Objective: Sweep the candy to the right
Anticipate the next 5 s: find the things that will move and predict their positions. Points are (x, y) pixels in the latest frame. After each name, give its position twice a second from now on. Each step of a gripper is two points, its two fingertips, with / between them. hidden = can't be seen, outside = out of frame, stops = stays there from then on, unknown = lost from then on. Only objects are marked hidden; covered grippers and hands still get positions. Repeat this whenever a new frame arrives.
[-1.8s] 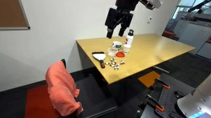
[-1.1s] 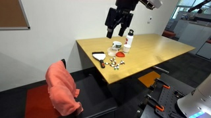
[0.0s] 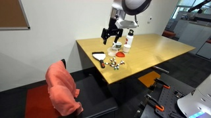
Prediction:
gripper: (115, 42)/(105, 44) (113, 47)/(104, 48) (113, 47)/(103, 49) (109, 53)/(100, 54) (107, 57)/(99, 58) (107, 57)/(99, 58) (108, 59)/(99, 60) (107, 60)/(99, 61) (106, 61)/(98, 62) (103, 62)/(100, 63) (102, 62)/(99, 62)

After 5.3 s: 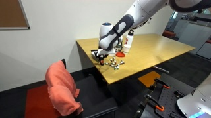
white brush with black and orange handle: (99, 56) (101, 52) (107, 52) (113, 53) (113, 52) (111, 48) (110, 50) (110, 52) (110, 56) (111, 58) (113, 58)
gripper: (102, 60)/(99, 60) (106, 56)/(102, 57) (117, 55)/(114, 56) (123, 53)/(121, 56) (123, 52)/(121, 55) (119, 44)/(119, 47) (118, 43)/(119, 47) (117, 45)/(119, 48) (117, 48)/(119, 51) (117, 51)/(118, 54) (119, 52)/(120, 55)

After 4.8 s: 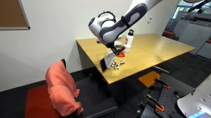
white brush with black and orange handle: (111, 59) (116, 58) (122, 57) (127, 55) (122, 52) (117, 50) (115, 53) (116, 55) (119, 56) (121, 56) (125, 57)
pile of wrapped candies: (115, 64) (117, 64) (119, 64) (121, 63) (121, 63) (121, 63) (121, 63) (121, 63) (122, 63) stops
gripper: (117, 52)/(118, 55) (123, 52)/(124, 54) (129, 51)/(130, 53) (133, 49)/(135, 51) (131, 42)/(133, 44) (125, 42)/(127, 45) (123, 49)/(123, 51) (123, 52)/(123, 54) (127, 53)/(126, 55) (129, 54)/(129, 56) (134, 54)/(133, 56)

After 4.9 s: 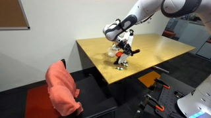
white brush with black and orange handle: (125, 57) (125, 55) (126, 54) (125, 56) (123, 60) (122, 63) (122, 62) (121, 61) (120, 61) (123, 58) (129, 57)
pile of wrapped candies: (123, 64) (123, 64) (123, 64) (123, 64) (123, 64) (123, 64) (123, 64) (123, 64) (123, 64) (124, 64) (127, 63)
gripper: (133, 54)/(133, 56) (137, 55)/(137, 57) (135, 52)/(135, 54) (132, 49)/(134, 51) (129, 54)/(132, 56) (130, 55)/(132, 57) (129, 54)/(132, 56) (128, 54)/(130, 56) (126, 54)/(129, 56) (130, 51)/(132, 52) (136, 50)/(138, 52)

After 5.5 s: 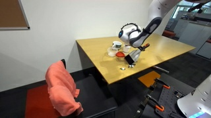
white brush with black and orange handle: (136, 55) (140, 54) (138, 53) (134, 54) (128, 59) (131, 59) (133, 58) (136, 57) (139, 55) (143, 53) (140, 51)
pile of wrapped candies: (131, 63) (133, 63) (133, 63) (133, 63) (133, 63) (134, 63) (134, 62) (135, 62) (137, 61) (138, 60) (139, 60)
gripper: (142, 49)/(144, 51) (147, 48)/(149, 50) (146, 47)/(147, 49) (142, 48)/(144, 50) (136, 52)/(139, 54) (136, 53)/(138, 55) (137, 51)/(140, 53) (142, 48)/(144, 49) (147, 46)/(150, 48) (151, 45)/(153, 47) (147, 44)/(149, 45)

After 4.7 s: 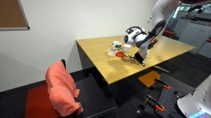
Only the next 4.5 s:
white brush with black and orange handle: (144, 53) (137, 50) (132, 49) (131, 51) (135, 52) (138, 53) (141, 53) (141, 52) (139, 53) (135, 52)
gripper: (150, 45)/(152, 47) (145, 43)/(147, 45) (139, 43)/(141, 45) (138, 46)/(139, 48) (142, 48)/(143, 50) (145, 48)/(146, 50) (148, 48)/(149, 50) (148, 48)/(149, 50) (146, 48)/(147, 49) (142, 47)/(144, 48)

